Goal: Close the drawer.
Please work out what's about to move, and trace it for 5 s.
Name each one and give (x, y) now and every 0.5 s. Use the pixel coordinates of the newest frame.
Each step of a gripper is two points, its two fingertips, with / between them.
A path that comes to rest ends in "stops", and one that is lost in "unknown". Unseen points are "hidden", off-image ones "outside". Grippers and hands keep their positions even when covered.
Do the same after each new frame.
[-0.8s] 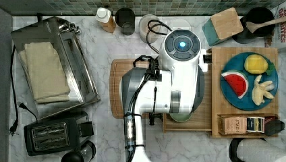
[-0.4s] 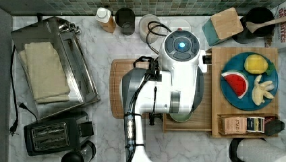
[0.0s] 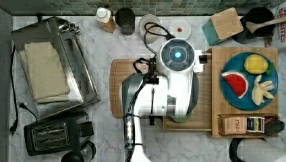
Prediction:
wooden drawer with black handle: (189, 92) (189, 92) (189, 92) (189, 92) (189, 92) (189, 92) (191, 92) (208, 92) (225, 92) (231, 92) (231, 92)
small green bowl: (181, 110) (181, 110) (181, 110) (181, 110) (181, 110) (181, 110) (183, 110) (200, 110) hidden hidden hidden
gripper: (169, 72)/(166, 69) (150, 77)/(147, 75) (131, 81)/(127, 80) (129, 82)/(125, 82) (135, 87)/(132, 87) (144, 88)/(140, 88) (152, 84)/(148, 84) (167, 83)/(164, 83) (190, 84)/(187, 85) (198, 83)/(194, 84) (197, 83)/(194, 84)

